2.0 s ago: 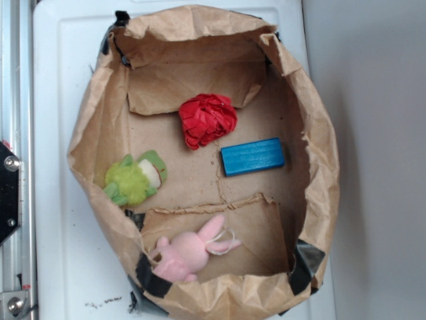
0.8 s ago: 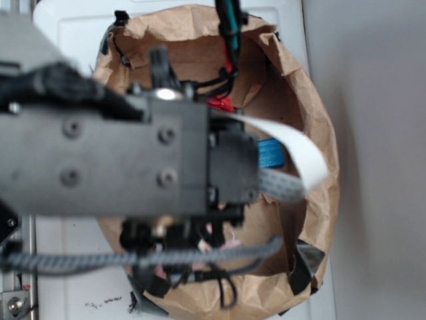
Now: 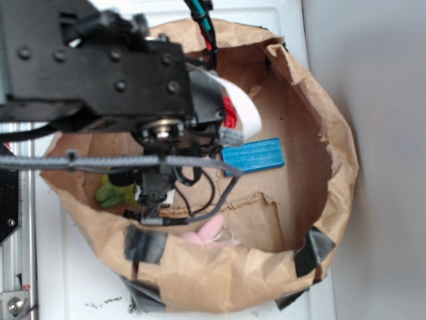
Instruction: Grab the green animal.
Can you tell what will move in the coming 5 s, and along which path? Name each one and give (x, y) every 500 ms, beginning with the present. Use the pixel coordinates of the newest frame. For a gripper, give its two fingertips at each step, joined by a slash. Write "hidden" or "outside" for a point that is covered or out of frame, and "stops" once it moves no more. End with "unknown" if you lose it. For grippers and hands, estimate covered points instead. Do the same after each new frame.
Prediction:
black robot gripper: (160, 103)/(154, 197) (164, 93)/(150, 187) (153, 99)/(141, 189) (123, 111)/(112, 203) (121, 116)/(112, 209) (139, 115)/(130, 214) (196, 119)/(200, 215) (192, 116)/(192, 211) (188, 113)/(185, 207) (184, 111)/(177, 203) (180, 114)/(170, 207)

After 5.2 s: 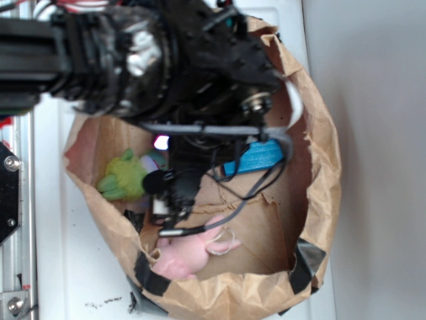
green plush frog: (132, 176) (132, 176) (132, 176) (132, 176) (132, 176) (132, 175) (132, 173) (130, 170) (117, 166) (104, 172) (102, 176)
black robot gripper: (178, 116)/(167, 209) (159, 122)/(148, 214) (145, 127)/(137, 213) (143, 142)/(138, 210) (142, 148)/(138, 207) (138, 147)/(133, 205) (134, 145)/(130, 202) (128, 142)/(126, 200) (111, 138)/(109, 197) (95, 147)/(92, 202) (110, 155)/(107, 208)

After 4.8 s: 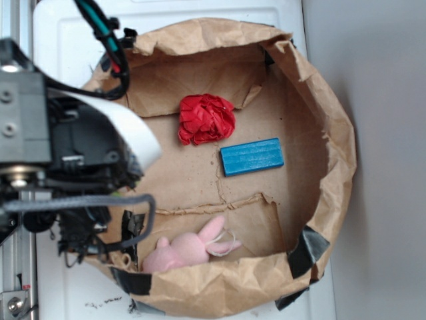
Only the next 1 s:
black robot gripper: (95, 152)/(92, 205) (131, 159)/(129, 212) (164, 163)/(163, 217)

